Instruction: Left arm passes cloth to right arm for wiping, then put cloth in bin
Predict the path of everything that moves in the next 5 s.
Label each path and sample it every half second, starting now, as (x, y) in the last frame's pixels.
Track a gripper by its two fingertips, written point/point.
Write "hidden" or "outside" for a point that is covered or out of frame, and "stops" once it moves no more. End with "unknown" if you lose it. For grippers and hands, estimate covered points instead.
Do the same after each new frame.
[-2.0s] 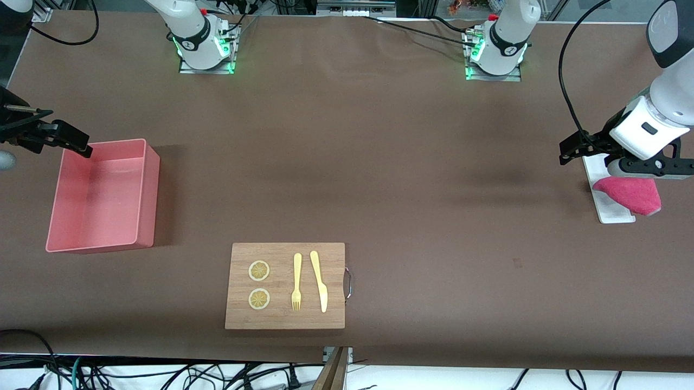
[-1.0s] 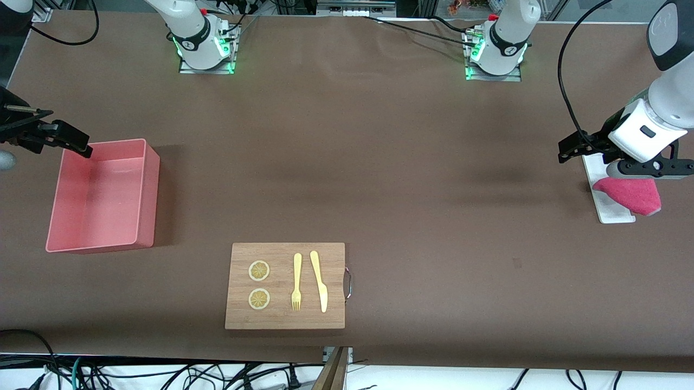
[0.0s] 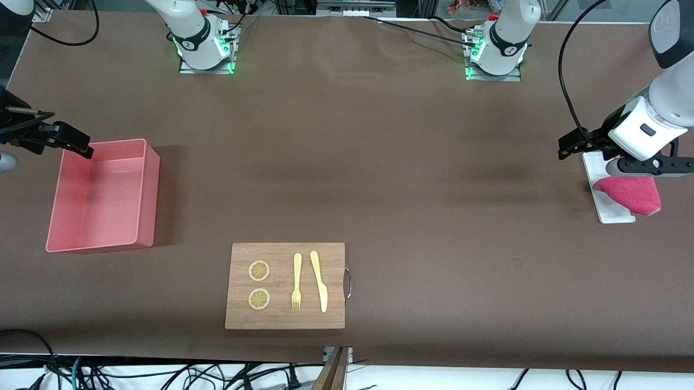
pink cloth: (632, 192) (632, 192) (632, 192) (632, 192) (632, 192) (632, 192) (632, 192) (632, 192) (642, 190) (655, 189) (632, 189)
robot's left gripper: (561, 156)/(602, 156) (565, 153)/(606, 157) (620, 154)/(662, 167) (688, 165)/outside (686, 166)/outside (658, 161)/(672, 188) (642, 164)/(650, 183) (642, 175)/(642, 175) (676, 183)/(676, 183) outside (659, 170)/(660, 170)
robot's right gripper: (44, 151)/(89, 155) (44, 151)/(89, 155) (44, 151)/(89, 155) (44, 151)/(89, 155) (44, 151)/(89, 155) (44, 151)/(89, 155) (44, 151)/(89, 155) (55, 158)/(99, 162) (92, 181)/(130, 184) (172, 192)/(202, 205) (238, 198)/(260, 220)

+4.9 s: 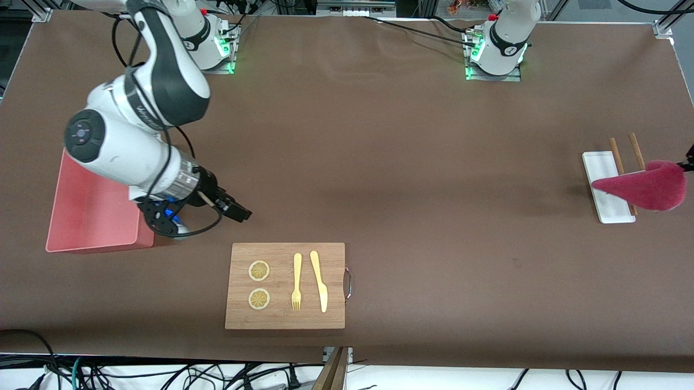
pink cloth: (647, 187) (585, 195) (495, 186) (407, 179) (369, 176) (365, 190) (364, 188) (367, 190) (371, 192) (375, 200) (377, 207)
robot's left gripper: (676, 169)/(677, 170) (611, 174)/(612, 175) (516, 162)/(517, 163) (417, 157)/(418, 158) (372, 154)/(372, 155) (366, 160)/(367, 160) (366, 160)/(367, 160) (368, 161)/(368, 162) (366, 161)/(367, 161) (370, 170)/(371, 170) (372, 173)/(373, 173)
robot's right gripper: (224, 196)/(248, 216) (285, 202)/(300, 229) (321, 202)/(332, 228) (333, 194)/(343, 221) (342, 188)/(354, 214) (342, 188)/(354, 214) (344, 188)/(357, 213) (340, 199)/(352, 224) (329, 213)/(339, 240) (330, 193)/(343, 221) (319, 181)/(333, 211)

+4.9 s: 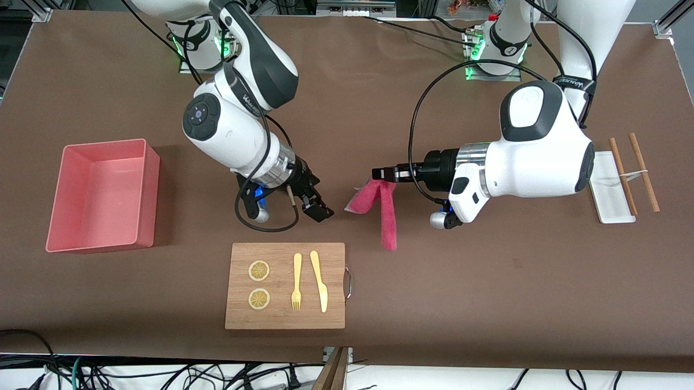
pink cloth: (378, 207) (374, 206) (373, 200) (377, 206) (380, 207) (380, 209) (366, 205) (349, 197) (329, 191) (290, 196) (252, 202)
robot's left gripper: (372, 173)/(373, 173) (372, 173)/(373, 173) (372, 173)/(373, 173) (372, 173)/(373, 173) (372, 173)/(373, 173) (371, 173)/(374, 173) (366, 175)/(386, 172) (383, 177)/(413, 177) (461, 175)/(498, 181) (523, 182)/(567, 191) (566, 177)/(608, 181)
robot's right gripper: (317, 185)/(330, 214) (336, 173)/(351, 200) (336, 187)/(349, 215) (347, 189)/(360, 216) (363, 194)/(367, 201) (365, 198)/(365, 198) (357, 198)/(358, 199) (321, 183)/(322, 183) (328, 166)/(328, 166) (282, 190)/(283, 190) (211, 201)/(211, 201)

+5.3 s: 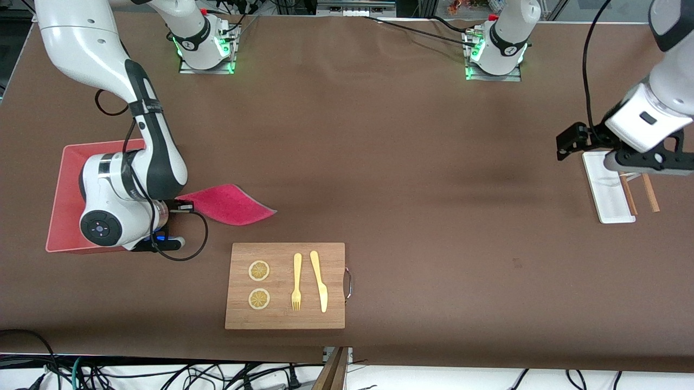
pink cloth: (228, 205) (267, 202) (306, 198) (334, 195) (327, 191) (277, 197) (210, 186) (139, 162) (79, 160) (99, 176) (118, 182)
robot's left gripper: (560, 157)/(605, 160) (556, 148)/(599, 148) (553, 147)/(596, 148) (546, 147)/(590, 148) stops
robot's right gripper: (181, 202)/(182, 202) (242, 196)/(243, 196) (322, 185)/(322, 185) (355, 180)/(356, 181) (306, 188)/(306, 188) (234, 195)/(234, 195) (173, 186)/(174, 186) (93, 146)/(94, 146) (23, 137)/(24, 137) (69, 162)/(70, 162) (83, 182)/(98, 181)

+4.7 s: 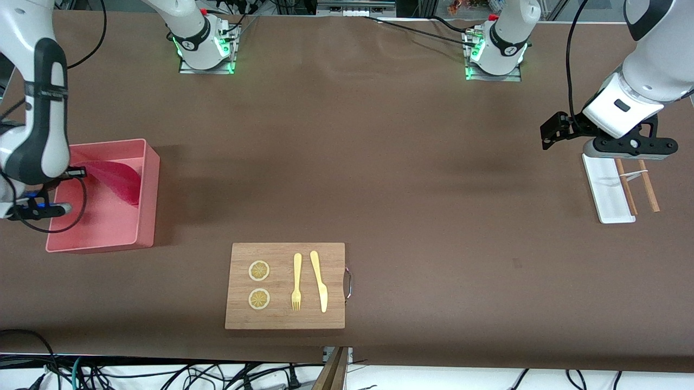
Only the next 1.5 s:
robot's right gripper: (82, 170)/(82, 170) (72, 186)/(94, 185) (41, 167)/(81, 166) (38, 143)/(82, 141)

